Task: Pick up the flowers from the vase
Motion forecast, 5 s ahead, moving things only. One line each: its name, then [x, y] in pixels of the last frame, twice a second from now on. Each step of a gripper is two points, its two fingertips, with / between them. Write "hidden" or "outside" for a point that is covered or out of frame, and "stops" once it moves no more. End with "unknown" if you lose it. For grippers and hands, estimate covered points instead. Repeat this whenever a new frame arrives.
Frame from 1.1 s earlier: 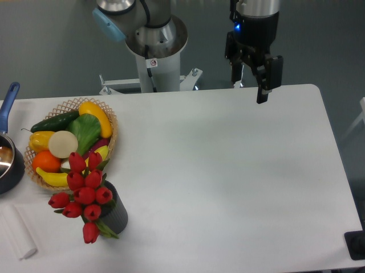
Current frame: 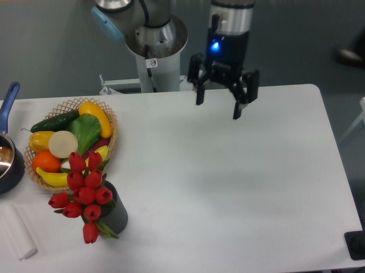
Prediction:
red tulip bouquet: [86, 196] [86, 196] [86, 196] [86, 196] [85, 196] [83, 197] [82, 198] [81, 198] [79, 197] [77, 195] [83, 185]
gripper: [237, 116]/[201, 104] [184, 140]/[152, 122] [144, 171]/[117, 147] [125, 189]/[101, 162] [113, 199]/[90, 171] [106, 205]/[84, 176] [105, 208]/[83, 179] [102, 211]/[81, 181] [96, 207]/[83, 190] [95, 204]/[83, 188] [93, 195]/[79, 178]

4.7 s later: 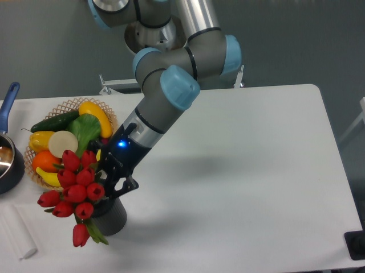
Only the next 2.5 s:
red tulip bouquet: [77, 195] [86, 180] [100, 170] [120, 167] [140, 164] [147, 159]
gripper: [95, 203]/[82, 187] [93, 190]/[78, 173] [112, 180]/[93, 161] [132, 177]/[112, 159] [150, 176]/[128, 158] [157, 171]/[135, 153]

